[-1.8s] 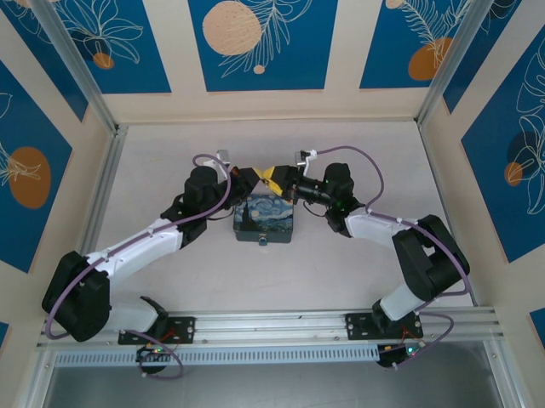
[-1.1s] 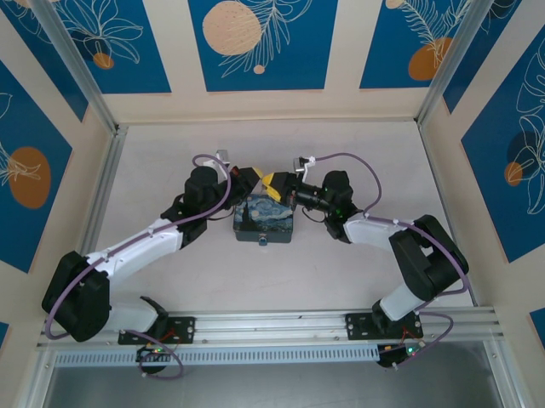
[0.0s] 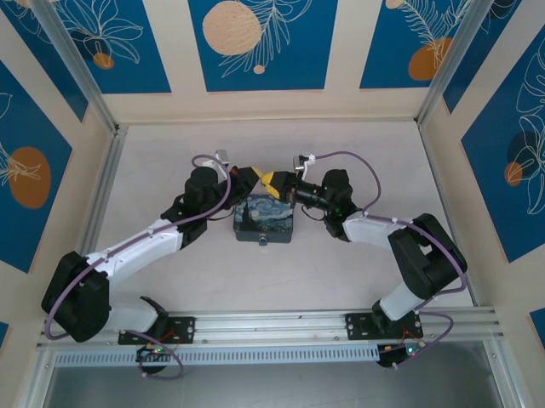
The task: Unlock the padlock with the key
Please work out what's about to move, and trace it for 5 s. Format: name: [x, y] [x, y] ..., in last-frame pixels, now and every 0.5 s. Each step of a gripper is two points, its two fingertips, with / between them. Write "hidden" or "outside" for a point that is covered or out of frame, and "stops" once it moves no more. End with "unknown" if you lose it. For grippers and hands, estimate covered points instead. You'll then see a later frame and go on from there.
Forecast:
small keys on a ring: [264, 183] [263, 183] [263, 183] [262, 183] [261, 183] [262, 185] [268, 194] [274, 203] [286, 208] [298, 206] [324, 200]
robot's left gripper: [260, 173]/[260, 173] [258, 174]/[258, 174] [258, 174]/[258, 174] [258, 174]/[258, 174] [258, 174]/[258, 174] [257, 174]/[257, 174] [237, 186]/[249, 172] [216, 219]/[242, 207] [221, 252]/[248, 249] [244, 255]/[270, 258] [281, 236]/[308, 237]
robot's right gripper: [263, 178]/[264, 180] [265, 177]/[265, 177] [264, 176]/[264, 178] [263, 177]/[263, 179] [261, 178]/[262, 180] [261, 179]/[261, 179] [266, 191]/[266, 191] [277, 199]/[277, 199] [293, 205]/[293, 205] [301, 204]/[301, 204] [331, 194]/[331, 194]

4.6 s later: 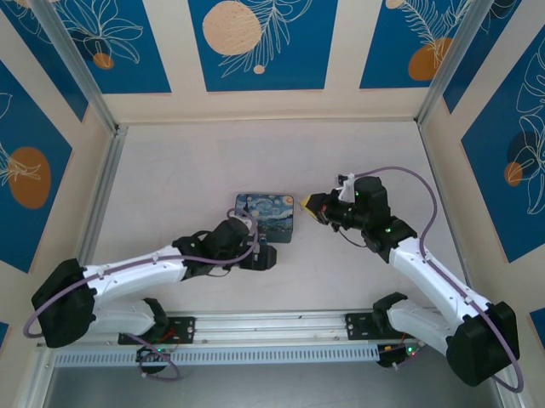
blue Starry Night tin box: [263, 218] [267, 211] [267, 206] [266, 203] [266, 201] [267, 200] [268, 197] [269, 194] stops
small keys on a ring: [301, 206] [330, 199] [327, 191] [317, 183] [303, 176] [293, 174] [291, 174] [290, 176] [289, 177] stops
robot's left gripper: [246, 254]/[273, 257] [283, 234]/[310, 234] [288, 218]/[314, 218] [263, 236]/[289, 239] [258, 232]/[284, 240] [262, 227]/[287, 236] [271, 224]/[295, 230] [273, 219]/[295, 218] [273, 219]/[296, 218] [259, 217]/[285, 218] [268, 216]/[293, 218]
robot's right gripper: [303, 203]/[303, 203] [333, 193]/[333, 193] [335, 193]/[335, 193] [325, 181]/[325, 181] [308, 173]/[308, 173] [295, 173]/[295, 173] [295, 171]/[295, 171] [294, 174]/[294, 174] [294, 176]/[294, 176] [290, 175]/[290, 175] [288, 176]/[288, 176]

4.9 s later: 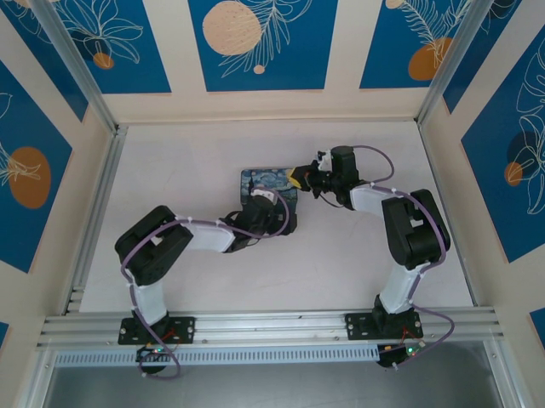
small keys on a ring: [286, 178] [286, 179] [285, 180] [285, 180] [285, 180] [284, 180] [284, 180] [284, 180] [287, 156] [285, 153] [276, 160]
robot's left gripper: [267, 215]/[292, 218] [271, 216]/[296, 218] [275, 212]/[297, 208] [275, 213]/[297, 208] [266, 210]/[291, 210] [276, 209]/[300, 208] [277, 208]/[297, 201] [277, 210]/[297, 204] [267, 207]/[289, 203] [251, 210]/[275, 206] [247, 214]/[271, 210]
robot's right gripper: [288, 176]/[288, 176] [288, 178]/[288, 178] [288, 179]/[288, 179] [287, 179]/[287, 179] [287, 179]/[287, 179] [287, 179]/[287, 179] [287, 180]/[287, 180] [288, 179]/[288, 179] [291, 150]/[291, 150] [288, 148]/[288, 148] [277, 156]/[277, 156]

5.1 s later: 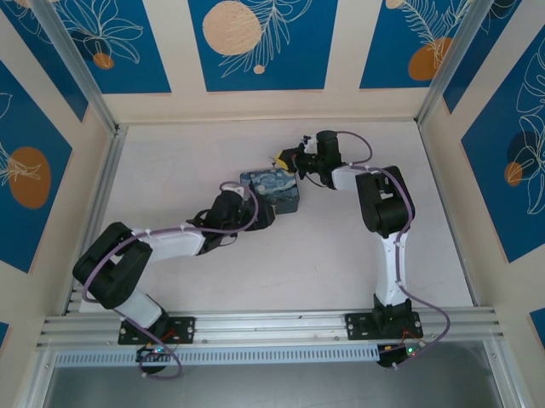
small keys on a ring: [273, 161] [272, 165] [274, 170] [274, 173] stops
robot's left gripper: [246, 216]/[270, 212] [247, 218]/[271, 217] [256, 226]/[280, 228] [260, 223]/[285, 231] [263, 217]/[289, 225] [274, 211]/[299, 214] [278, 206]/[299, 202] [279, 206]/[300, 201] [281, 206]/[305, 203] [282, 206]/[299, 197] [281, 207]/[295, 197]
robot's right gripper: [275, 159]/[275, 159] [275, 161]/[275, 161] [279, 157]/[279, 157] [276, 169]/[276, 169] stops

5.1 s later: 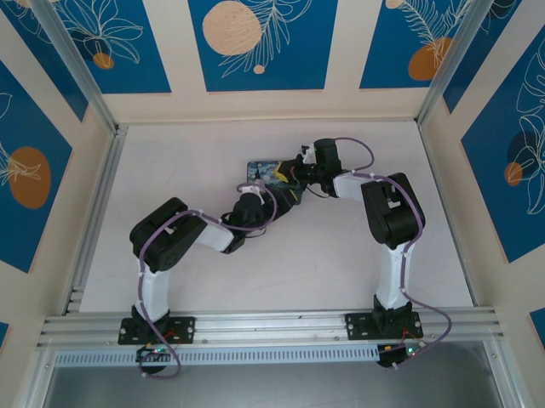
blue Starry Night tin box: [274, 183] [274, 183] [274, 183] [274, 183] [274, 183] [273, 183] [270, 187] [270, 190] [274, 190] [282, 190] [285, 193]
small metal padlock: hidden hidden hidden hidden hidden hidden hidden hidden [274, 208] [283, 196] [284, 194]
small keys on a ring: [272, 175] [272, 175] [272, 174] [272, 174] [273, 174] [277, 171] [289, 173] [293, 209] [294, 222] [297, 218] [297, 213]
robot's left gripper: [281, 206]/[294, 196] [277, 206]/[289, 198] [275, 207]/[284, 202] [275, 207]/[281, 204] [278, 206]/[280, 205] [277, 207]/[278, 206] [267, 209]/[268, 209] [269, 212]/[270, 211] [275, 207]/[276, 206] [283, 200]/[283, 199] [284, 197]/[284, 196]
robot's right gripper: [275, 172]/[275, 172] [275, 171]/[275, 171] [275, 171]/[275, 171] [275, 171]/[275, 171] [275, 171]/[275, 171] [279, 169]/[279, 169] [294, 167]/[294, 167] [297, 211]/[297, 211] [296, 218]/[296, 218] [300, 213]/[300, 213] [301, 209]/[301, 209]

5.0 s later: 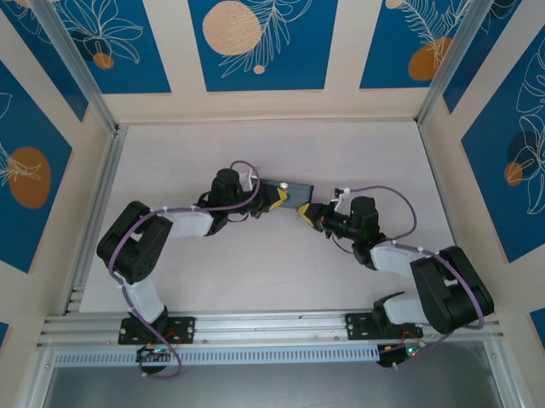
blue Starry Night tin box: [285, 193] [286, 192] [286, 192] [285, 191] [285, 191] [284, 190] [284, 190] [282, 189] [280, 187] [276, 180] [275, 182]
small metal padlock: [284, 194] [284, 193] [284, 192] [284, 191] [284, 191] [284, 190] [283, 190] [282, 190] [280, 189] [275, 186] [275, 184]
small keys on a ring: [297, 213] [299, 213] [298, 211] [295, 208] [293, 202] [292, 201] [290, 199] [289, 198] [288, 196] [282, 194] [283, 192]
robot's right gripper: [301, 209]/[301, 209] [302, 210]/[302, 210] [301, 207]/[301, 207] [299, 205]/[299, 205] [298, 199]/[298, 199] [297, 198]/[297, 198] [295, 197]/[295, 197] [293, 196]/[293, 196] [292, 193]/[292, 193] [286, 193]/[286, 193] [286, 190]/[286, 190]

